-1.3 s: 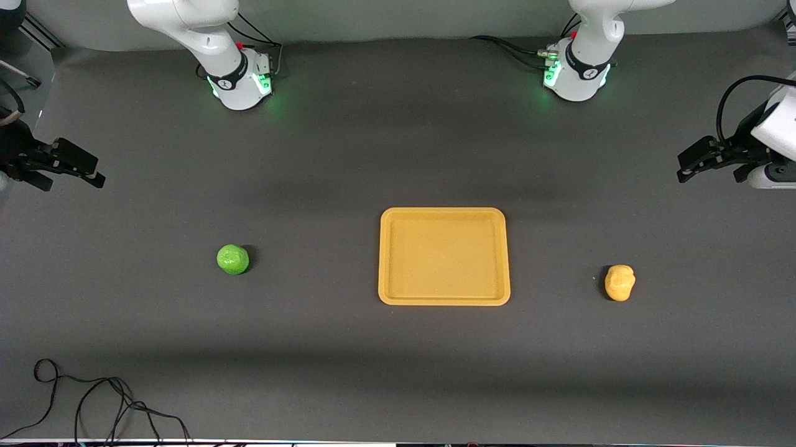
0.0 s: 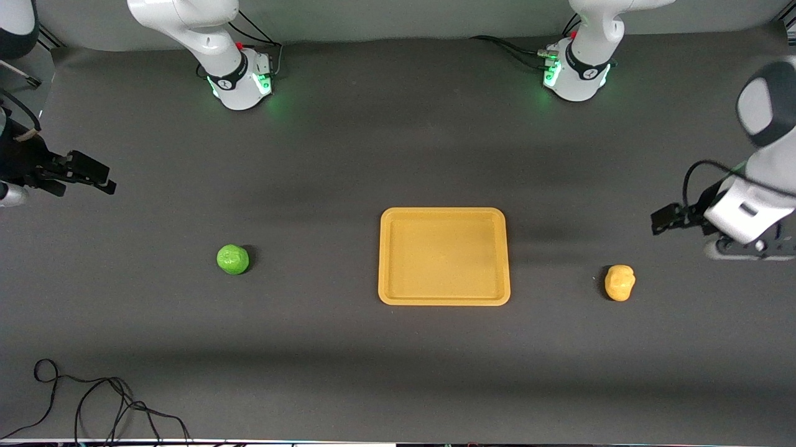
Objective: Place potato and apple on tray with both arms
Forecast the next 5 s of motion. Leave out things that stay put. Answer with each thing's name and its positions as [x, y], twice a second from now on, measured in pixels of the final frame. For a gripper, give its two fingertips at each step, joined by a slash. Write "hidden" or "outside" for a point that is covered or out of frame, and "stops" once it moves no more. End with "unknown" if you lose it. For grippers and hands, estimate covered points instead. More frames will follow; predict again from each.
green apple: [233, 260] [233, 260] [233, 260] [233, 260] [233, 260] [233, 260] [230, 261] [253, 263] [343, 265] [424, 265] [421, 264]
yellow potato: [619, 282] [617, 281] [615, 280] [612, 279] hidden hidden hidden [481, 260] stops
robot's left gripper: [656, 230]/[703, 230] [620, 272]/[659, 273] [601, 278]/[636, 281] [602, 278]/[626, 280] [513, 255]/[538, 254] [470, 255]/[492, 253] [475, 258]/[510, 255] [612, 207]/[664, 204] [675, 196]/[730, 193] [686, 200]/[738, 199] [690, 201]/[742, 199]
robot's right gripper: [67, 192]/[113, 190] [124, 221]/[164, 219] [183, 253]/[218, 250] [183, 256]/[217, 257] [205, 256]/[238, 256] [217, 252]/[248, 251] [222, 257]/[246, 257] [226, 257]/[252, 256] [333, 262]/[360, 261] [415, 259]/[440, 261] [406, 261]/[431, 263]

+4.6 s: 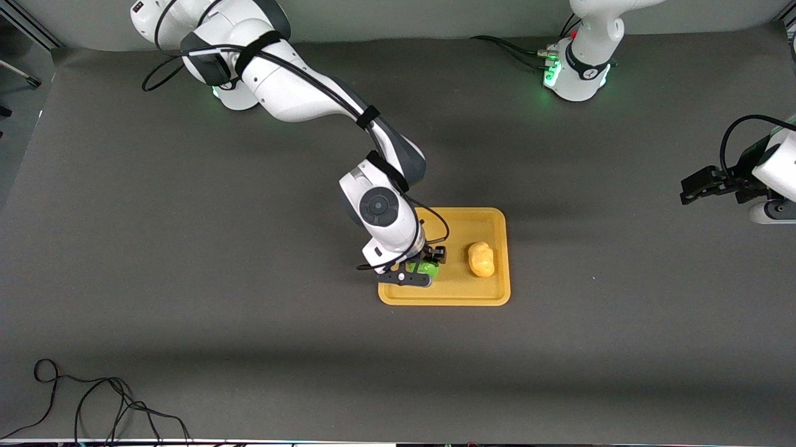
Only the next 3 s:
robot's right gripper: [412, 261]/[437, 263] [407, 259]/[431, 261] [403, 254]/[433, 257] [378, 258]/[414, 260] [252, 256]/[291, 255] [137, 218]/[180, 222] [103, 190]/[149, 194]

